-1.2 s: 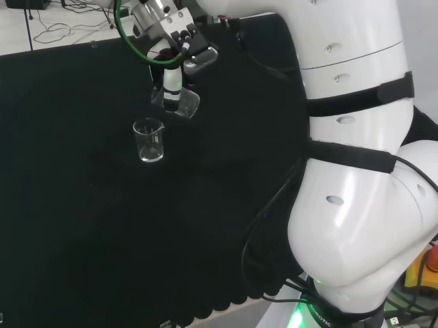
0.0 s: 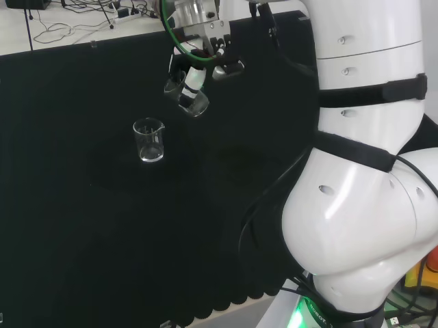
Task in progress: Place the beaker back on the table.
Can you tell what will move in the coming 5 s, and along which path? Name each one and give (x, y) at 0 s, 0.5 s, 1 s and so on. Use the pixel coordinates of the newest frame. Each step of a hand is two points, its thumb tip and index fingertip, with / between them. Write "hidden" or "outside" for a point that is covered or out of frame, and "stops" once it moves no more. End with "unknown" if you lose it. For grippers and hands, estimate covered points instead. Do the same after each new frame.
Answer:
clear glass beaker: (187, 94) (188, 101) (189, 109) (188, 113) (187, 115) stops
white and black robot hand: (183, 105)/(172, 83) (185, 111)/(175, 89) (186, 118)/(177, 95) (185, 121)/(177, 99) (183, 124)/(176, 102) (182, 126)/(176, 104) (182, 127)/(176, 106) (182, 128)/(176, 106) (184, 131)/(175, 108) (184, 127)/(174, 100) (185, 122)/(173, 93)

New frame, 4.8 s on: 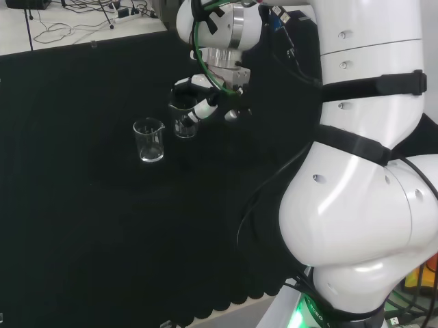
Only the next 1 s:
white and black robot hand: (184, 123)/(173, 94) (187, 120)/(172, 90) (189, 102)/(179, 70)

